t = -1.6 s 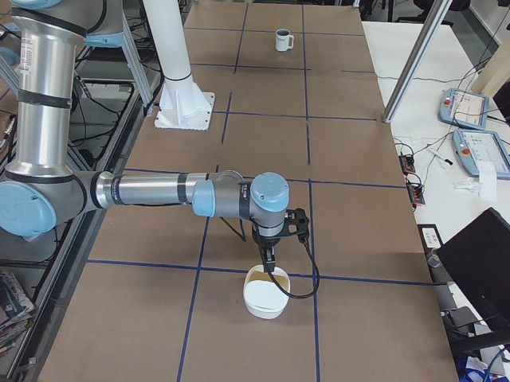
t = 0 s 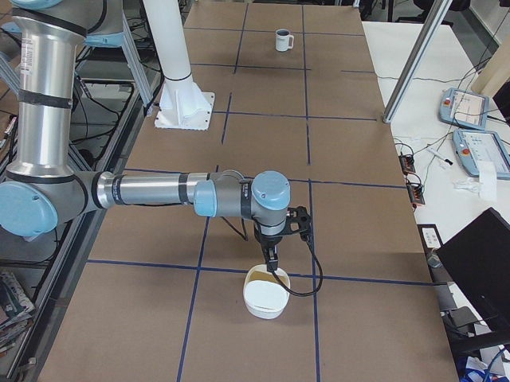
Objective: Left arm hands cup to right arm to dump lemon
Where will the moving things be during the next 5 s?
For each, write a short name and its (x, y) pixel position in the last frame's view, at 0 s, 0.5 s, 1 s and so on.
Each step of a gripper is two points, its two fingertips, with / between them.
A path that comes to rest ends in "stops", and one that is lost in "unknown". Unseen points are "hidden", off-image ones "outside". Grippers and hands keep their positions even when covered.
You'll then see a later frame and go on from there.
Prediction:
white mug: (284, 41) (284, 41) (284, 41) (284, 41) (284, 41) (284, 41) (284, 41) (284, 40) (287, 38) (294, 37) (300, 41)
robot's left gripper: outside outside/(282, 5) (287, 11)/(285, 19) (284, 23)/(283, 30) (284, 27)/(282, 34) (285, 29)/(284, 36) (285, 31)/(284, 36) (285, 33)/(285, 34) (286, 31)/(286, 31) (295, 29)/(295, 29) (301, 32)/(301, 32)
robot's right gripper: (266, 238)/(270, 266) (266, 238)/(270, 266) (266, 238)/(270, 265) (267, 237)/(271, 265) (267, 238)/(271, 265) (267, 238)/(271, 265) (267, 238)/(271, 265) (268, 237)/(272, 265) (272, 231)/(278, 258) (293, 202)/(308, 224) (308, 155)/(326, 171)

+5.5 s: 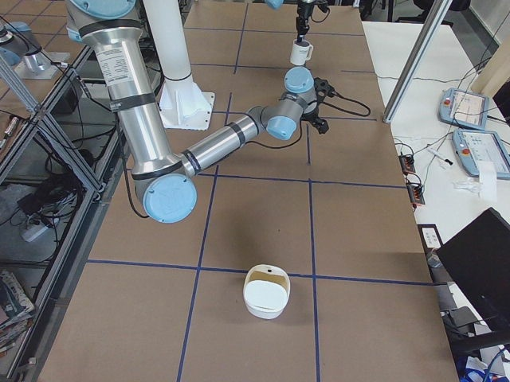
white mug: (300, 53) (301, 64) (300, 70) (297, 74) (294, 77) (292, 80) (290, 81) (289, 83) (291, 89) (300, 102) (309, 115)
robot's left gripper: (299, 43)/(299, 44) (296, 53)/(297, 53) (298, 62)/(298, 62) (293, 67)/(293, 67) (288, 69)/(288, 70) (285, 72)/(285, 72) (283, 73)/(284, 73) (284, 73)/(284, 73) (286, 58)/(296, 62) (291, 56)/(298, 61) (299, 46)/(301, 52)
robot's right gripper: (304, 121)/(321, 133) (290, 101)/(306, 110) (281, 83)/(295, 92) (280, 85)/(293, 93) (279, 85)/(294, 93) (279, 85)/(294, 92) (280, 85)/(294, 93) (281, 85)/(294, 92) (281, 87)/(293, 94) (287, 91)/(298, 101) (303, 108)/(312, 120)

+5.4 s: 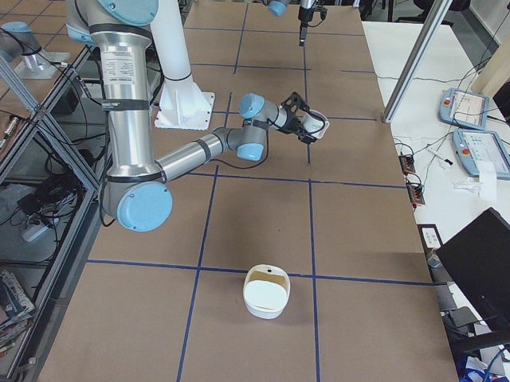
white mug: (316, 125) (302, 162) (289, 198) (280, 217) (272, 230) (266, 241) (268, 242) (269, 243) stops
yellow-green lemon: hidden hidden (281, 205) (276, 214) (269, 227) (263, 237) hidden hidden hidden hidden hidden
robot's right gripper: (305, 128)/(315, 141) (297, 161)/(308, 177) (278, 199)/(288, 219) (263, 225)/(269, 250) (261, 227)/(261, 252) (267, 219)/(263, 243) (268, 223)/(263, 242) (274, 226)/(267, 240) (276, 228)/(268, 236) (281, 228)/(273, 229) (282, 231)/(274, 225)

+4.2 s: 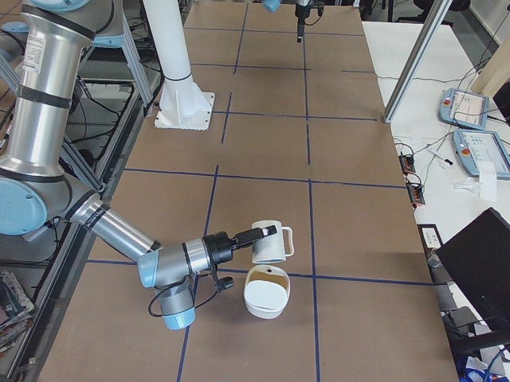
white mug: (270, 242) (271, 241) (273, 241) (274, 240) (278, 235) (281, 228) (285, 222) (305, 200) (329, 175) (331, 149) (324, 121)
robot's left gripper: (299, 36)/(299, 45) (299, 36)/(299, 45) (299, 36)/(299, 44) (299, 36)/(298, 44) (298, 36)/(298, 44) (298, 36)/(298, 44) (298, 36)/(298, 44) (298, 36)/(298, 44) (297, 37)/(296, 45) (295, 39)/(294, 47) (291, 46)/(289, 53)
robot's right gripper: (277, 229)/(270, 233) (281, 229)/(273, 227) (283, 232)/(274, 225) (283, 232)/(275, 225) (282, 225)/(275, 226) (278, 214)/(273, 228) (285, 200)/(283, 224) (301, 185)/(304, 212) (320, 171)/(328, 193) (326, 151)/(338, 167) (318, 125)/(329, 136)

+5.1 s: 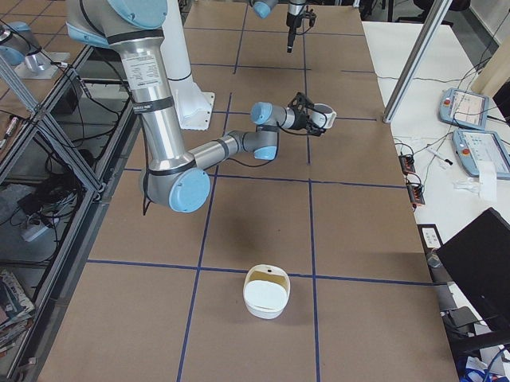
white mug: (323, 117) (313, 102) (306, 92) (303, 91) (300, 90) (299, 90) (299, 89) (299, 89) (298, 89) (297, 89) (303, 84)
robot's left gripper: (291, 47)/(289, 54) (292, 53)/(294, 61) (296, 57)/(301, 64) (297, 65)/(303, 72) (295, 73)/(301, 78) (292, 77)/(296, 82) (292, 80)/(294, 82) stops
robot's right gripper: (316, 121)/(326, 132) (304, 99)/(313, 107) (299, 94)/(307, 101) (296, 92)/(303, 99) (294, 91)/(301, 99) (294, 91)/(301, 98) (293, 91)/(301, 98) (291, 91)/(298, 98) stops

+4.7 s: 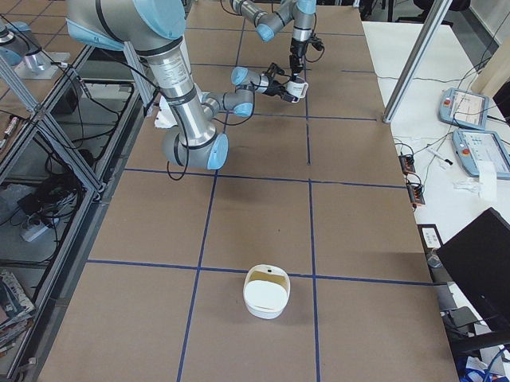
white mug: (297, 89) (306, 82) (315, 75) (316, 60) (308, 37) (300, 34) (291, 38) (284, 41) stops
robot's left gripper: (293, 81)/(293, 82) (297, 82)/(298, 82) (313, 73)/(313, 73) (318, 50)/(318, 51) (312, 29)/(312, 29) (292, 20)/(292, 20) (286, 28)/(286, 28) (283, 35)/(283, 35) (282, 35)/(282, 37) (284, 19)/(282, 25) outside
robot's right gripper: (289, 91)/(297, 100) (288, 92)/(296, 100) (287, 92)/(295, 101) (293, 91)/(301, 100) (315, 102)/(323, 114) (330, 122)/(339, 137) (334, 144)/(345, 162) (330, 154)/(342, 174) (328, 159)/(339, 178) (325, 167)/(336, 186) (315, 190)/(328, 212)

